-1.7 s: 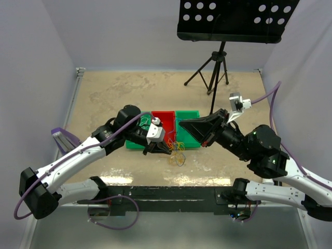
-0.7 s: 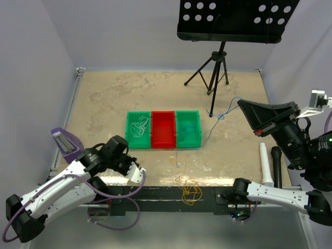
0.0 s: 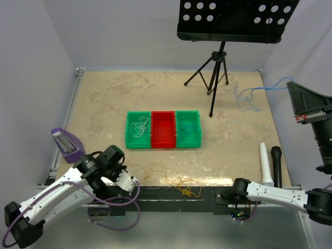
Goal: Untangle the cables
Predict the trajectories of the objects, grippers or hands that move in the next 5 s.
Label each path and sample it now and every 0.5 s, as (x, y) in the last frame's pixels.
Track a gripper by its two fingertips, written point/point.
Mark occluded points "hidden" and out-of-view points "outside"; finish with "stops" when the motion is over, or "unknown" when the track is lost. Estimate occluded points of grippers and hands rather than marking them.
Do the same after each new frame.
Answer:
blue cable: (257, 94) (216, 102) (187, 107) (186, 108) (185, 108) (183, 108) (187, 117) (188, 127) (188, 130) stops
yellow cable: (171, 182) (170, 174) (168, 169) (167, 169) (167, 169) (167, 169) (167, 169) (167, 169) (167, 169) (167, 169) (159, 150)
yellow cable: (186, 189) (185, 189) (185, 190) (185, 190) (185, 190) (185, 190) (185, 190) (185, 190) (185, 190) (185, 190) (179, 183)
yellow cable: (186, 189) (185, 189) (185, 190) (185, 190) (185, 190) (185, 190) (185, 190) (185, 190) (185, 190) (185, 190) (179, 184)
robot's left gripper: (116, 168)/(116, 168) (127, 151)/(127, 151) (128, 151)/(128, 151) (126, 149)/(126, 149) (124, 150)/(124, 150) (123, 150)/(123, 150) (122, 150)/(122, 150) (123, 150)/(123, 150) (123, 150)/(123, 150) (126, 150)/(126, 150) (131, 130)/(131, 130)
robot's right gripper: (289, 80)/(289, 80) (238, 86)/(239, 87) (197, 93)/(197, 93) (191, 96)/(191, 96) (193, 87)/(193, 87) (191, 91)/(191, 91) (201, 98)/(201, 98) (191, 114)/(191, 114) (191, 125)/(191, 125) (182, 115)/(192, 116) (167, 143)/(175, 136)

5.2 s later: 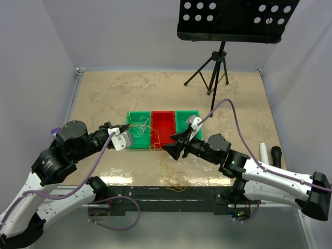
yellow cable: (154, 140) (153, 138) (157, 133) (157, 123) (157, 123) (158, 123) (156, 120) (157, 116) (173, 102) (205, 80) (240, 89)
yellow cable: (175, 180) (171, 177) (168, 166) (160, 144) (163, 168) (166, 159) (163, 182) (161, 166) (160, 157) (166, 147) (168, 143)
yellow cable: (175, 182) (172, 178) (169, 169) (160, 148) (164, 171) (166, 162) (164, 185) (162, 167) (160, 159) (162, 150) (160, 149)
robot's left gripper: (131, 125)/(131, 125) (134, 126)/(134, 126) (131, 116)/(139, 139) (148, 133)/(152, 157) (156, 138)/(159, 156) (164, 145)/(165, 149) (160, 144)/(160, 166) (160, 155)/(160, 155) (156, 154)/(156, 154) (145, 157)/(145, 157) (120, 166)/(120, 166)
robot's right gripper: (162, 146)/(170, 137) (153, 142)/(160, 131) (156, 125)/(156, 125) (159, 111)/(159, 111) (157, 108)/(157, 108) (156, 110)/(156, 110) (156, 104)/(156, 104) (157, 102)/(157, 102) (177, 78)/(177, 78) (213, 52)/(213, 52) (252, 45)/(252, 45)

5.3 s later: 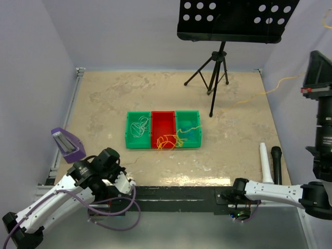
yellow cable: (259, 94) (262, 94) (289, 106) (295, 93) (205, 68) (159, 91) (158, 105) (159, 121) (160, 130) stops
yellow cable: (169, 142) (181, 143) (160, 161) (145, 180) (146, 171) stops
yellow cable: (158, 148) (169, 150) (151, 165) (142, 183) (143, 174) stops
robot's left gripper: (118, 166)/(118, 166) (119, 162)/(119, 162) (110, 167)/(110, 167) (118, 159)/(118, 159) (129, 143)/(129, 143) (126, 145)/(126, 145) stops
robot's right gripper: (313, 48)/(313, 48) (310, 51)/(310, 51) outside outside (194, 62)/(194, 62) (162, 72)/(162, 72) (160, 87)/(160, 87) (163, 106)/(163, 106) (165, 124)/(165, 124) (166, 132)/(166, 132) (170, 132)/(170, 132)

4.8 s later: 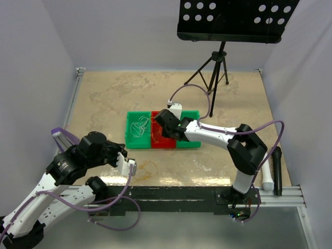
yellow cable: (147, 171) (147, 171) (147, 171) (147, 171) (147, 171) (145, 173) (144, 173) (168, 134) (221, 107) (188, 111) (163, 128)
yellow cable: (144, 174) (144, 174) (144, 174) (144, 174) (144, 174) (140, 175) (139, 175) (138, 164) (125, 173) (133, 154) (125, 158)
robot's left gripper: (125, 146)/(125, 146) (125, 146)/(125, 146) (125, 146)/(125, 146) (125, 146)/(125, 146) (125, 146)/(125, 146) (121, 151)/(121, 151) (121, 150)/(121, 150) (117, 153)/(117, 153) (110, 161)/(110, 161) (117, 143)/(117, 143) (120, 140)/(120, 140)
robot's right gripper: (167, 132)/(167, 132) (171, 130)/(171, 130) (165, 132)/(167, 132) (160, 123)/(168, 123) (157, 160)/(163, 155) (141, 169)/(146, 161) (142, 168)/(142, 167) (174, 126)/(174, 126) (228, 104)/(228, 104) (193, 104)/(193, 104) (162, 117)/(162, 117)

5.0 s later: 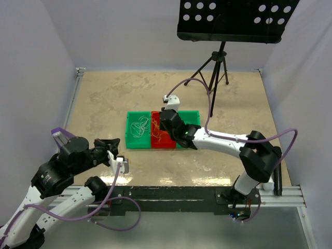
yellow cable: (125, 158) (125, 158) (127, 157) (135, 145) (157, 131) (162, 123) (158, 114) (161, 121) (163, 129) (164, 132) (169, 136)
robot's left gripper: (120, 140)/(120, 140) (122, 140)/(122, 140) (125, 138)/(125, 138) (130, 132)/(130, 132) (152, 112)/(152, 112) (150, 105)/(150, 105) (143, 101)/(143, 101) (153, 111)/(153, 111) (160, 120)/(160, 120) (159, 119)/(167, 130) (154, 116)/(163, 128)
robot's right gripper: (162, 118)/(162, 118) (160, 124)/(160, 124) (167, 122)/(169, 122) (162, 110)/(172, 110) (194, 100)/(204, 104) (195, 107)/(205, 111) (196, 107)/(206, 111) (198, 108)/(208, 112) (202, 107)/(211, 111) (191, 113)/(201, 116) (181, 116)/(191, 118)

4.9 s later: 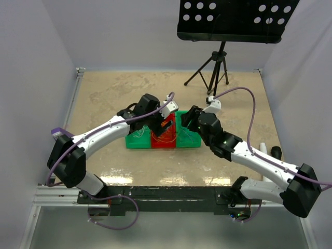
yellow cable: (169, 135) (169, 139) (169, 139) (169, 139) (169, 139) (168, 135) (164, 130) stops
robot's left gripper: (156, 116)/(165, 130) (143, 104)/(152, 117) (138, 105)/(148, 119) (135, 103)/(147, 117) (131, 103)/(144, 117) (125, 99)/(139, 113) (115, 96)/(131, 107) (114, 97)/(130, 108) (114, 97)/(130, 108) (114, 98)/(130, 109) (107, 99)/(124, 107)
robot's right gripper: (182, 115)/(192, 118) (182, 125)/(191, 125) (186, 144)/(194, 145) (185, 151)/(193, 153) (188, 152)/(196, 155) (182, 142)/(182, 142) (165, 128)/(165, 128) (168, 127)/(168, 127) (166, 130)/(171, 130) (161, 119)/(176, 120) (171, 85)/(191, 85)

